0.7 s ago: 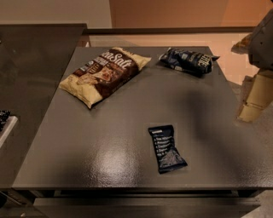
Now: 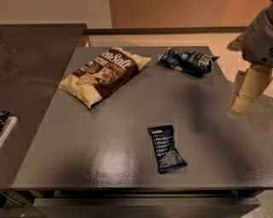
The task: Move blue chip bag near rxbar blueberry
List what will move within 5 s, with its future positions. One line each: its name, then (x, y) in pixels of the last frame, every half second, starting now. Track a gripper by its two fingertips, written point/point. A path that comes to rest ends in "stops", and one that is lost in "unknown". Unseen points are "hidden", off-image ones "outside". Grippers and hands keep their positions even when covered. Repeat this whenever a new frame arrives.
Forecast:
robot gripper: (232, 114)/(228, 47) (221, 103)/(222, 44) (210, 92)/(217, 42) (203, 87)/(216, 43) (199, 83)/(218, 44) (197, 82)/(219, 47) (195, 82)/(218, 51) (194, 82)/(217, 52) (193, 81)/(215, 53) (193, 79)/(214, 54) (193, 76)/(211, 56)

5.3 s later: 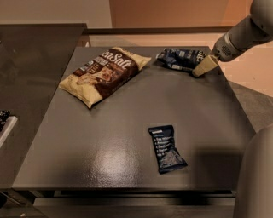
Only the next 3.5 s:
blue chip bag: (183, 60) (181, 60) (179, 61) (179, 69) (174, 78) (166, 88) (160, 97) (154, 106)
robot gripper: (194, 75)/(209, 57) (197, 67)/(202, 62) (200, 63)/(203, 58) (202, 63)/(204, 58) (198, 68)/(200, 63) (190, 76)/(193, 70) (186, 86)/(188, 76) (182, 97)/(183, 81)

